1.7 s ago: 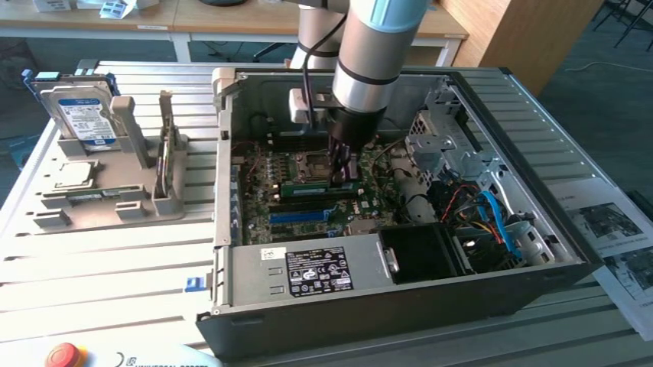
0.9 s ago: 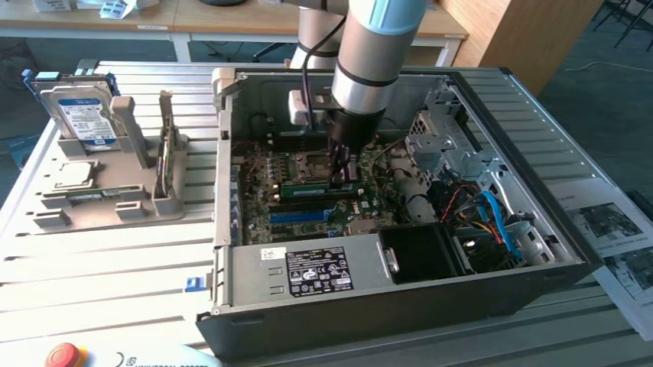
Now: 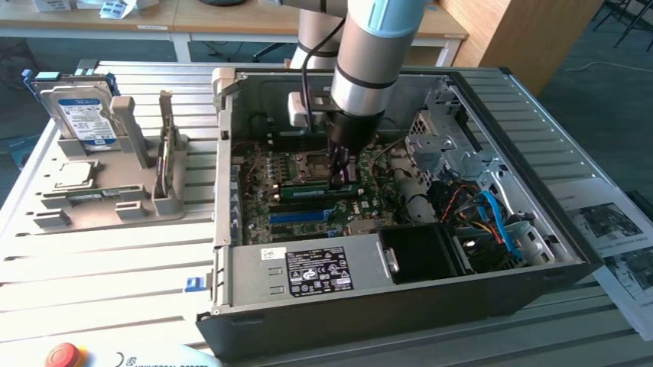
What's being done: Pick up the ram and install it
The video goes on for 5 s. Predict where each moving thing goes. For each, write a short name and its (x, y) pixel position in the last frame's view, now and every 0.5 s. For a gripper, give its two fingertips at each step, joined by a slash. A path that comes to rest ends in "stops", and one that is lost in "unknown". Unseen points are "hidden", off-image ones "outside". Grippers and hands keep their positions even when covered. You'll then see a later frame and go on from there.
gripper: (331, 189)/(331, 190) (331, 189)/(331, 190) (331, 189)/(331, 190) (331, 189)/(331, 190) (331, 187)/(332, 191) (330, 186)/(332, 193) (330, 186)/(332, 193) (331, 184)/(332, 192) (331, 181)/(333, 188) (332, 177)/(334, 184) (333, 172)/(335, 180)

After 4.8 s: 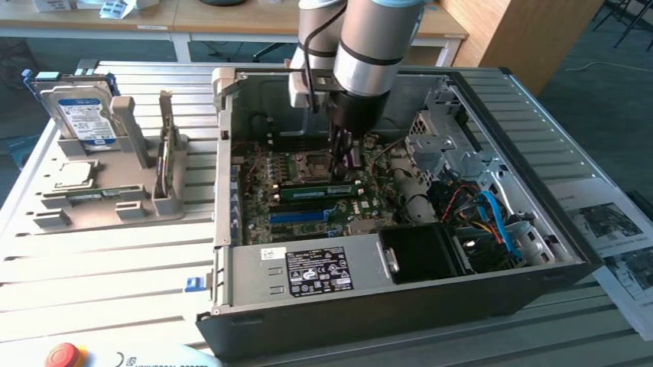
gripper: (333, 174)/(334, 181) (334, 170)/(335, 177) (334, 165)/(336, 173) (335, 161)/(337, 168) (336, 156)/(338, 163) (337, 151)/(339, 158) (338, 146)/(340, 153) (339, 141)/(341, 149) (340, 137)/(342, 144) (341, 133)/(343, 141) (342, 130)/(343, 137)

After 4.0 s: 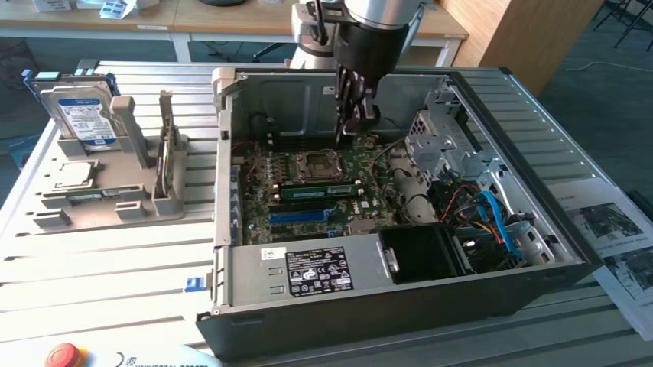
gripper: (340, 137)/(342, 144) (341, 133)/(343, 141) (342, 130)/(343, 137) (342, 130)/(343, 137) (342, 130)/(343, 137) (342, 131)/(343, 136) (342, 133)/(342, 134) (342, 133)/(342, 134) (346, 133)/(347, 133) (356, 133)/(356, 133) (365, 133)/(365, 133)

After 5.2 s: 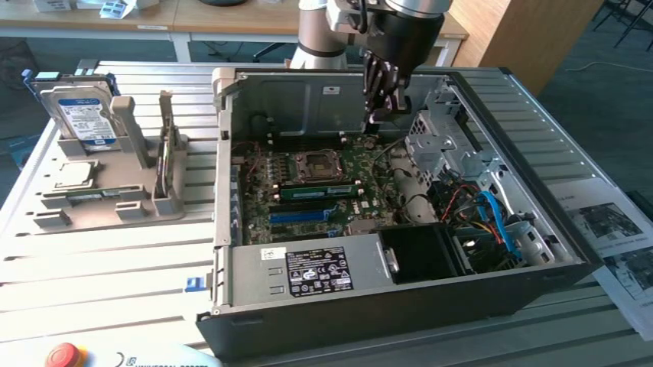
gripper: (367, 133)/(367, 133) (368, 133)/(368, 133) (367, 134)/(367, 135) (366, 137)/(366, 137) (366, 140)/(366, 140) (365, 143)/(365, 143) (364, 147)/(364, 147) (362, 154)/(362, 154) (361, 157)/(361, 157) (360, 160)/(360, 160) (360, 162)/(360, 162)

